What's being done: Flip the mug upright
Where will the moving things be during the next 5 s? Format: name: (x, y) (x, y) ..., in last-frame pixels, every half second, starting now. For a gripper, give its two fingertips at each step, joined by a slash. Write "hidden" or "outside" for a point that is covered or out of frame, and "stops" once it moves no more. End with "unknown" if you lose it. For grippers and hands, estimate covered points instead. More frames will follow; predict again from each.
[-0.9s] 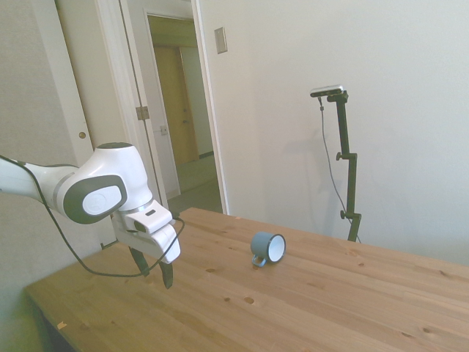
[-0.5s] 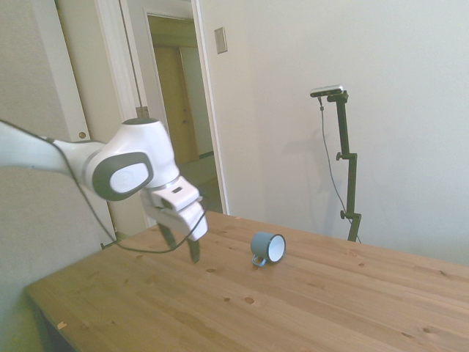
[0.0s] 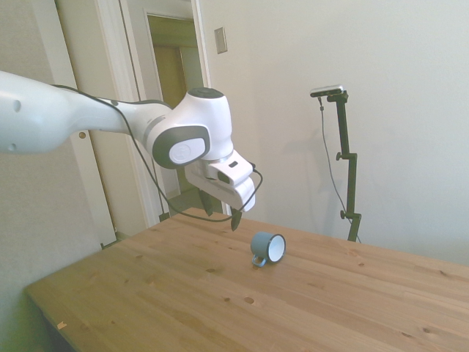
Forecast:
blue mug: (267, 249) (267, 249) (267, 249) (267, 249) (267, 249) (267, 249) (267, 249) (267, 249) (267, 245) (266, 239) (264, 234)
gripper: (234, 228)/(213, 214) (295, 231)/(273, 212) (294, 246)/(275, 226) (286, 243)/(268, 224) (275, 247)/(258, 228) (270, 243)/(254, 223) (270, 244)/(255, 224) (268, 245)/(257, 227) (265, 240)/(260, 232) (262, 234)/(261, 234) (255, 220)/(255, 220)

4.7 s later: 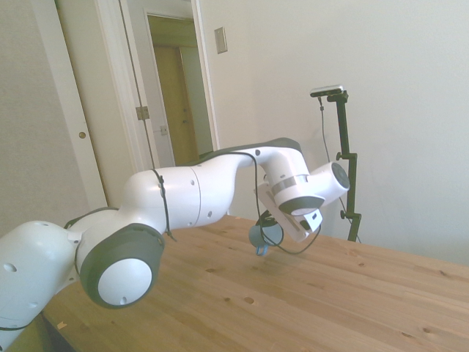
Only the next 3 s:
blue mug: (266, 236) (262, 232) (259, 228) (271, 237) (278, 248) stops
gripper: (259, 226)/(259, 226) (253, 224)/(253, 224) (249, 221)/(249, 221) (262, 231)/(262, 231) (268, 242)/(268, 242) (267, 239)/(267, 239) (270, 227)/(259, 223)

